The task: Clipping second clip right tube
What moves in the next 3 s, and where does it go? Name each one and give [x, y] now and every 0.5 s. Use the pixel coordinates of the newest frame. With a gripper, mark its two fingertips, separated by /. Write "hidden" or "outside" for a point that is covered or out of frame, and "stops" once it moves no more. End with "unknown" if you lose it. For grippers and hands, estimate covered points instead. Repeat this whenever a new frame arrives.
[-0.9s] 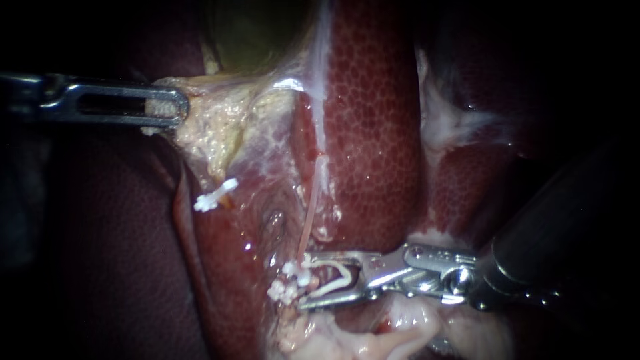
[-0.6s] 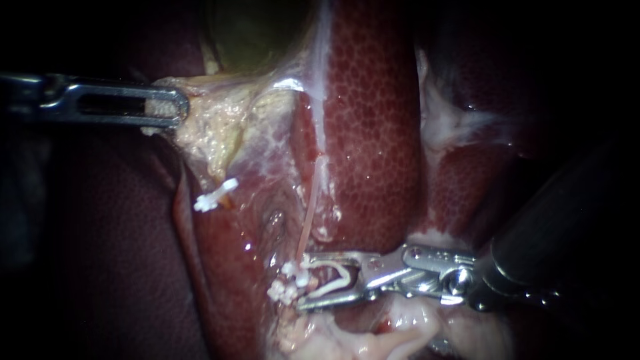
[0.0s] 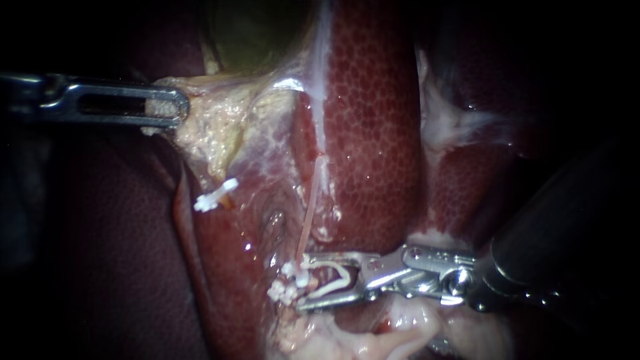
white polymer clip: [327, 279] [355, 266] [359, 257] [337, 259] [326, 259] [319, 258] [311, 261]
white locked clip: [294, 272] [319, 269] [319, 267] [315, 265] [314, 265] [313, 266] [320, 272]
right gripper: [304, 258]/[298, 306] [327, 248]/[324, 293] [330, 239]/[329, 285] [309, 241]/[306, 287] [299, 241]/[295, 285] [291, 241]/[287, 282] [281, 257]/[282, 269]

